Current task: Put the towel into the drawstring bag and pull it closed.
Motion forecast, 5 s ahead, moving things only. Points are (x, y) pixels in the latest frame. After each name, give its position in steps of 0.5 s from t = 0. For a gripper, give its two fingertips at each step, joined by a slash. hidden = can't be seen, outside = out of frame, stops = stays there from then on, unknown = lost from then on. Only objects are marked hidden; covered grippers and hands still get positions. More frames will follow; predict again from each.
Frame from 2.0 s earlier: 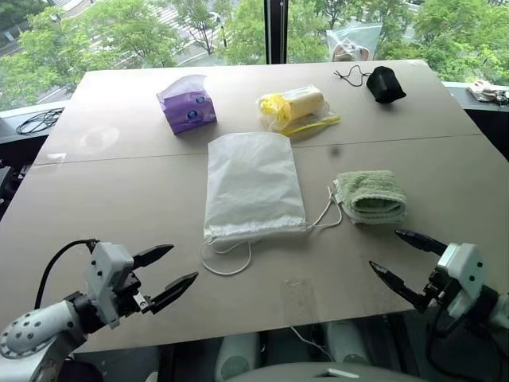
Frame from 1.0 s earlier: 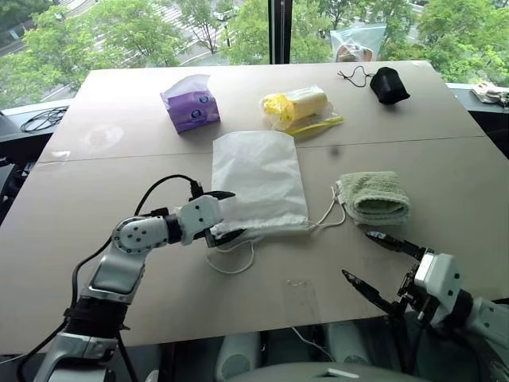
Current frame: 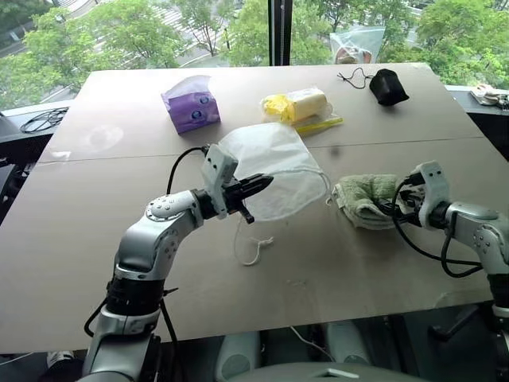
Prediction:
white drawstring bag: (272, 171) (273, 172) (276, 165) (263, 156) (232, 152) (232, 158) (203, 146) (218, 154) (227, 139) (237, 143) (224, 142)
folded green towel: (370, 201) (348, 236) (307, 209) (287, 184) (264, 171) (264, 180) (243, 165) (251, 175) (261, 169) (258, 166) (241, 167)
left gripper: (270, 176)/(274, 178) (272, 172)/(275, 174) (285, 186)/(289, 189) (275, 207)/(278, 210) (284, 197)/(288, 200) (266, 181)/(270, 183) (267, 199)/(271, 202) (299, 204)/(302, 206) (272, 185)/(275, 188) (244, 154)/(248, 157) (217, 150)/(222, 154)
right gripper: (377, 199)/(372, 205) (356, 230)/(353, 234) (311, 203)/(308, 207) (293, 183)/(289, 187) (272, 176)/(269, 180) (268, 187)/(265, 191) (255, 168)/(252, 172) (258, 180)/(255, 184) (297, 169)/(279, 185) (309, 174)/(291, 189) (275, 166)/(273, 169)

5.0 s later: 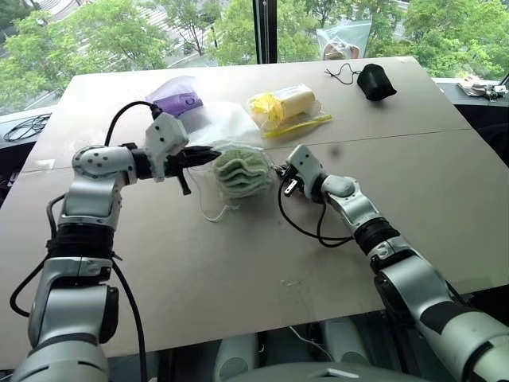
white drawstring bag: (224, 142) (226, 148) (235, 146) (248, 116) (231, 115) (266, 102) (274, 54) (273, 87) (275, 94) (277, 103) (290, 137)
folded green towel: (241, 167) (245, 177) (254, 175) (254, 125) (251, 82) (258, 65) (266, 30) (263, 72) (262, 80) (253, 60) (274, 129)
left gripper: (217, 150)/(222, 154) (153, 173)/(169, 185) (215, 191)/(228, 199) (137, 120)/(142, 123) (114, 31)/(118, 35) (115, 17)/(120, 22) (139, 50)/(145, 53) (129, 52)/(134, 55) (111, 60)/(115, 64) (92, 25)/(98, 29) (144, 8)/(150, 13)
right gripper: (275, 166)/(273, 169) (289, 173)/(286, 176) (289, 175)/(287, 178) (327, 95)/(322, 99) (340, 33)/(335, 38) (354, 0)/(349, 4) (372, 37)/(367, 41) (374, 45)/(369, 49) (400, 40)/(395, 45) (407, 0)/(402, 0) (378, 0)/(372, 0)

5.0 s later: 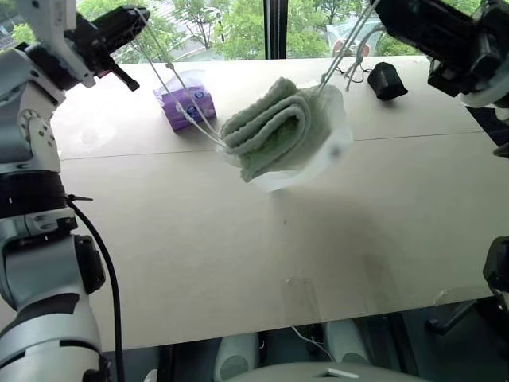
white drawstring bag: (290, 137) (315, 86) (307, 82) (309, 86) (302, 167) (309, 170) (304, 169) (305, 169) stops
folded green towel: (274, 129) (288, 53) (286, 57) (290, 64) (301, 205) (307, 207) (301, 207) (303, 207) stops
left gripper: (144, 8)/(150, 13) (119, 0)/(124, 0) (120, 0)/(125, 0) (131, 0)/(136, 0) (206, 173)/(210, 176) (268, 166)/(274, 188) (309, 176)/(309, 195) (310, 190)/(307, 208) (310, 199)/(308, 206) (311, 199)/(310, 207) (313, 187)/(312, 209)
right gripper: (378, 0)/(372, 0) (414, 0)/(409, 0) outside (394, 0)/(389, 3) (335, 185)/(332, 189) (378, 218)/(358, 247) (358, 205)/(330, 232) (348, 212)/(320, 239) (345, 213)/(317, 239) stops

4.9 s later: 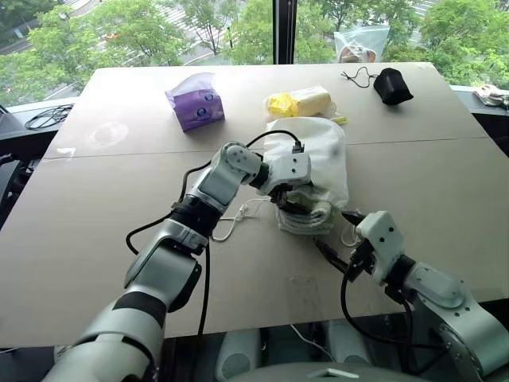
white drawstring bag: (306, 166) (306, 165) (301, 140) (286, 129) (279, 132) (280, 146) (284, 162) (286, 175) (277, 170) (269, 166) (265, 156)
folded green towel: (305, 205) (306, 203) (304, 192) (303, 183) (303, 181) (302, 190) (302, 206) (301, 217) (294, 212) (288, 209) (284, 199)
left gripper: (313, 185)/(312, 212) (313, 193)/(313, 198) (316, 194)/(319, 198) (313, 188)/(316, 192) (313, 179)/(315, 183) (308, 182)/(310, 185) (302, 194)/(305, 197) (298, 202)/(301, 205) (300, 187)/(302, 190) (306, 168)/(309, 170) (297, 171)/(299, 174)
right gripper: (341, 212)/(313, 238) (342, 212)/(315, 239) (317, 198)/(304, 209) (311, 190)/(305, 195) (308, 187)/(303, 192) (311, 194)/(304, 202) (318, 205)/(308, 220) (322, 213)/(309, 232) (300, 208)/(292, 219) (283, 205)/(279, 208) (290, 199)/(280, 208)

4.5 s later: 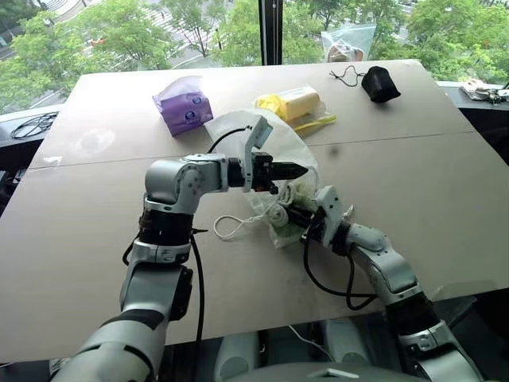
white drawstring bag: (269, 166) (265, 156) (261, 147) (248, 142) (241, 154) (238, 164) (237, 162) (232, 158) (236, 159) (248, 131) (240, 114)
folded green towel: (288, 209) (284, 199) (281, 188) (274, 180) (262, 179) (252, 174) (247, 172) (250, 171) (255, 171) (252, 137) (234, 113)
left gripper: (306, 168)/(309, 170) (297, 171)/(299, 174) (287, 175)/(290, 177) (282, 180)/(284, 182) (290, 194)/(292, 197) (281, 185)/(284, 187) (255, 152)/(263, 169) (220, 195)/(233, 213) (252, 207)/(258, 213) (198, 146)/(204, 150) (139, 69)/(145, 77)
right gripper: (283, 205)/(279, 208) (290, 199)/(280, 208) (297, 194)/(282, 208) (290, 183)/(274, 200) (279, 186)/(269, 196) (281, 185)/(268, 195) (306, 176)/(289, 191) (299, 167)/(292, 174) (311, 159)/(307, 162) (342, 96)/(338, 101) (389, 37)/(384, 43)

